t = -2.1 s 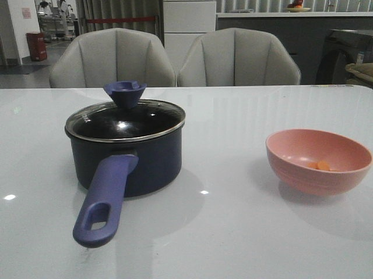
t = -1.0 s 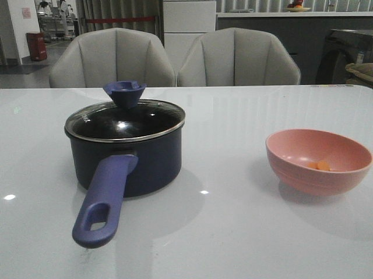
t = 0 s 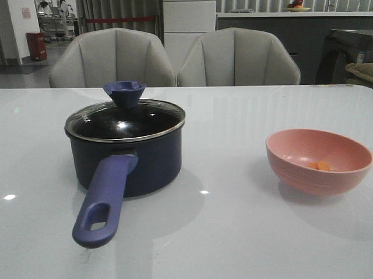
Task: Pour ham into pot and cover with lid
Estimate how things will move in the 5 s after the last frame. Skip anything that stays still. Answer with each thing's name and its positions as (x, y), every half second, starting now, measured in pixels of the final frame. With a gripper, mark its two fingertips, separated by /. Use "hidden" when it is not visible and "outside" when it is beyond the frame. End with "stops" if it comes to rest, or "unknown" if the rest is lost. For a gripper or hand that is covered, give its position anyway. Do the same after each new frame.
glass lid with blue knob: (125, 117) (125, 117) (125, 117) (125, 117) (125, 117) (125, 117) (125, 117) (125, 117) (125, 117) (126, 110) (127, 99)
left gripper: outside outside outside outside outside (90, 55)/(149, 57) (101, 83)/(156, 90) (103, 93)/(155, 100) (104, 102)/(154, 109) (106, 94)/(151, 100) (106, 83)/(151, 89)

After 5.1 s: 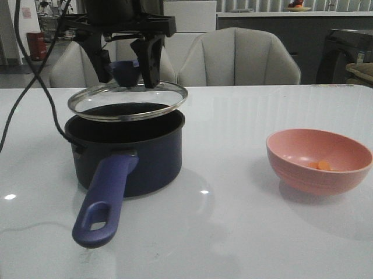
glass lid with blue knob: (128, 97) (113, 79) (87, 86) (49, 122) (12, 158) (1, 174) stops
left gripper: (106, 81)/(152, 87) (92, 62)/(138, 69) (83, 51)/(129, 60) outside outside outside outside outside outside outside outside

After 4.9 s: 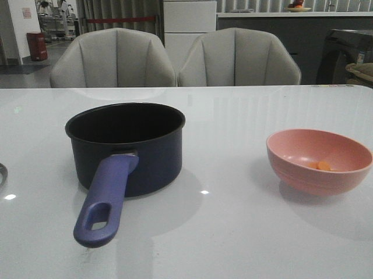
pink bowl: (319, 162) (319, 162) (319, 162) (319, 162) (318, 161) (313, 160) (289, 119) (208, 49) (131, 33) (121, 30) (111, 27)
orange ham slices: (319, 167) (319, 167) (319, 167) (319, 167) (318, 167) (314, 165) (290, 124) (210, 60) (136, 61) (129, 70) (122, 79)
right gripper: outside outside outside outside (358, 114)/(371, 121) (342, 152)/(362, 156) (312, 124)/(335, 125) (230, 52)/(253, 48) (156, 27)/(175, 21) (145, 34)/(163, 29) (134, 41)/(151, 36)

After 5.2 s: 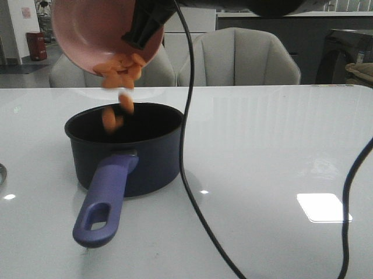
pink bowl: (108, 26) (112, 36) (129, 14) (211, 3) (296, 42) (333, 124) (340, 172) (341, 174) stops
orange ham slices: (119, 82) (125, 99) hidden hidden hidden hidden hidden hidden hidden hidden hidden
right gripper: (131, 43)/(147, 38) (135, 57)/(152, 50) (140, 29)/(159, 25) outside (351, 63)/(372, 67) (358, 126)/(372, 131) (359, 157)/(372, 162) (369, 84)/(372, 90) (364, 29)/(372, 35) outside outside

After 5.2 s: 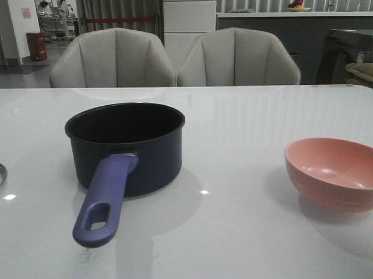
glass lid with blue knob: (2, 174) (2, 174) (2, 174) (2, 174) (2, 174) (2, 174) (2, 174) (2, 174) (2, 172) (1, 155) (16, 116)

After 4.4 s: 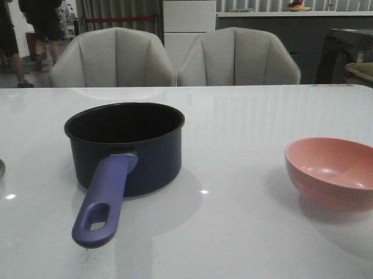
glass lid with blue knob: (1, 168) (2, 120) (57, 108) (106, 101) (125, 110) (124, 112) (123, 118) stops
left gripper: outside outside outside (86, 82)/(127, 91) (106, 92)/(147, 101) (105, 92)/(147, 102) (104, 90)/(149, 101) (78, 52)/(127, 59) (30, 22)/(86, 28) outside outside

